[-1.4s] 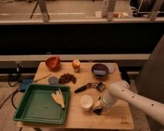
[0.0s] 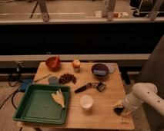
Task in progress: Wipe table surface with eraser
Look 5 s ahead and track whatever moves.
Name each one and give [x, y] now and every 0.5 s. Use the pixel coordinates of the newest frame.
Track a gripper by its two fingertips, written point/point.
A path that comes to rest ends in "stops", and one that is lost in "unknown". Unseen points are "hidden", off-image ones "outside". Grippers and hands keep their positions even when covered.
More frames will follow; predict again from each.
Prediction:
black eraser: [119, 110] [122, 118] [116, 124] [109, 127] [104, 123] [102, 118] [101, 112] [104, 107] [107, 106] stops
robot's right gripper: [121, 113]/[120, 112] [124, 120]/[123, 119] [119, 127]/[118, 126] [111, 129]/[110, 129] [106, 125]/[105, 124] [102, 120]/[101, 120] [102, 116]/[101, 115] [104, 109]/[103, 108] [109, 108]/[108, 108] stops

